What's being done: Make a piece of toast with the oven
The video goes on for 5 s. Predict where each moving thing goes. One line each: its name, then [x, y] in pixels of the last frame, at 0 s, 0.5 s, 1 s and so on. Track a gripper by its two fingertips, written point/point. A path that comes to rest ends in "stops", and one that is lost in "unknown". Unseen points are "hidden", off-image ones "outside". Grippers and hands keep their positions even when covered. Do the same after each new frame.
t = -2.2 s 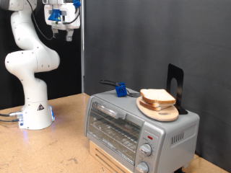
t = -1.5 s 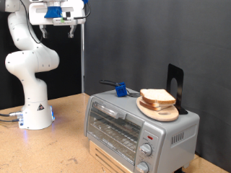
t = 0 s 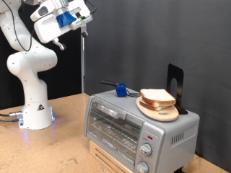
glass oven door with grey handle: [113, 129] [113, 129] [113, 129] [113, 129] [113, 129] [113, 129] [113, 129] [110, 130] [105, 133] [98, 144] [90, 160]
gripper: [65, 49]/[84, 38] [68, 46]/[85, 33] [79, 58]/[97, 46] [84, 64]/[103, 53] [84, 70]/[102, 59] [81, 91]/[100, 81] [80, 108]/[99, 99] [72, 114]/[92, 105] [55, 119]/[76, 111] [48, 126]/[70, 119] [47, 129]/[70, 122]

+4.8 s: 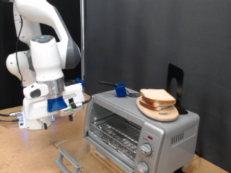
glass oven door with grey handle: [91, 158] [90, 162] stops
gripper: [47, 128]/[70, 121] [49, 125]/[71, 116] [55, 114]/[76, 102] [63, 97]/[83, 82] [75, 85]/[92, 71] [84, 68]/[96, 66] [102, 61]/[107, 57] [109, 47]/[112, 46] [109, 51]/[113, 49] [112, 68]/[115, 64] [117, 81]/[118, 77]

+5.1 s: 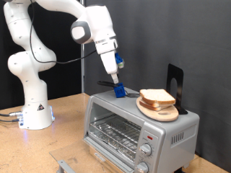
spatula with black handle and blue grip block: [122, 90] [122, 90] [122, 90] [122, 90] [122, 90] [122, 90] [122, 90] [122, 90] [122, 90] [122, 87] [121, 81]
gripper: [117, 82]/[117, 78] [117, 89]/[118, 85] [118, 92]/[119, 87] [119, 92]/[119, 86] [119, 93]/[119, 87] [120, 95]/[120, 88] [120, 95]/[120, 88] [121, 95]/[120, 88] [120, 94]/[120, 89] [120, 92]/[120, 88] [118, 80]/[118, 77]

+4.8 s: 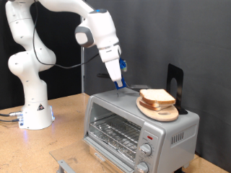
spatula with black handle and blue grip block: [122, 82] [118, 80] [106, 80] [98, 82] [94, 86] [94, 87] [98, 88] [102, 89] [106, 89] [108, 89] [109, 88]
gripper: [120, 86]/[120, 82] [118, 81]/[120, 78] [101, 84]/[105, 81] [93, 85]/[98, 81] [88, 90]/[93, 87] [87, 91]/[92, 86] [88, 93]/[93, 89] [98, 94]/[102, 90] [102, 93]/[106, 90] [104, 93]/[108, 90] [105, 92]/[109, 88]

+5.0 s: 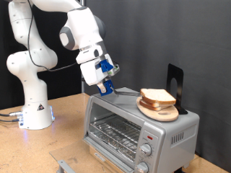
spatula with black handle and blue grip block: [109, 88] [111, 87] [114, 88] [118, 89] [123, 91] [128, 92] [131, 91] [134, 90] [132, 88] [127, 87] [113, 85]
slice of white bread: [158, 96] [160, 96] [159, 96] [160, 96] [161, 96] [161, 96] [162, 96] [162, 95] [160, 91] [154, 89] [139, 86]
gripper: [105, 92]/[109, 88] [107, 90]/[111, 87] [109, 92]/[113, 88] [113, 93]/[117, 89] [119, 94]/[123, 90] [124, 96]/[128, 92] [128, 95]/[131, 92] [131, 95]/[134, 91] [129, 92]/[132, 88] [125, 89]/[128, 85] [109, 90]/[112, 85]

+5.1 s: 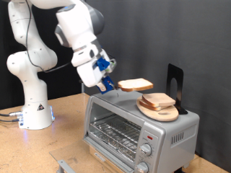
spatula with black handle and blue grip block: [109, 85] [89, 81] [74, 86] [58, 94] [52, 101] [51, 112] [55, 125] [56, 129] [69, 126] [82, 123] [87, 122]
slice of white bread: [135, 85] [115, 81] [100, 87] [83, 96] [77, 104] [75, 117] [79, 132] [80, 139] [93, 135] [106, 133] [111, 133]
gripper: [105, 90]/[108, 84] [85, 86]/[88, 81] [76, 89]/[80, 83] [52, 100]/[58, 94] [45, 106]/[52, 100] [45, 117]/[53, 110] [49, 129]/[57, 123] [50, 134]/[58, 127] [63, 130]/[69, 124] [77, 126]/[81, 121] [82, 126]/[86, 121]

